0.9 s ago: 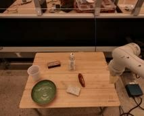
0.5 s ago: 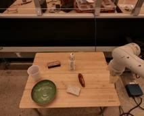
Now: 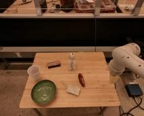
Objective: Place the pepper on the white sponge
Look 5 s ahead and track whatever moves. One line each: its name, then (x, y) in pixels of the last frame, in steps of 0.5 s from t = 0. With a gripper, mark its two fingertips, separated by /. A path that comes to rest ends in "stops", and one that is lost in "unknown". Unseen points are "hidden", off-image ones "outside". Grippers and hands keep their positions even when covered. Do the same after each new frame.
robot's right gripper: (110, 83)/(106, 69) (110, 83)/(106, 69) (110, 83)/(106, 69) (108, 79)/(101, 66) (105, 79)/(94, 68) (101, 76)/(90, 67) (91, 73)/(78, 68) (89, 75)/(77, 71) (86, 75)/(75, 77) (85, 77)/(74, 80) (83, 78)/(75, 80)

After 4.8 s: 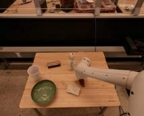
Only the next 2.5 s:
dark red pepper: (81, 80) (79, 79) (77, 79) (75, 82) (74, 88) (75, 89)
robot's right gripper: (84, 77)/(74, 80) (81, 78)/(75, 79) (79, 77)/(72, 78) (76, 77)/(69, 80) (75, 85)/(69, 90) (75, 86)/(70, 91)

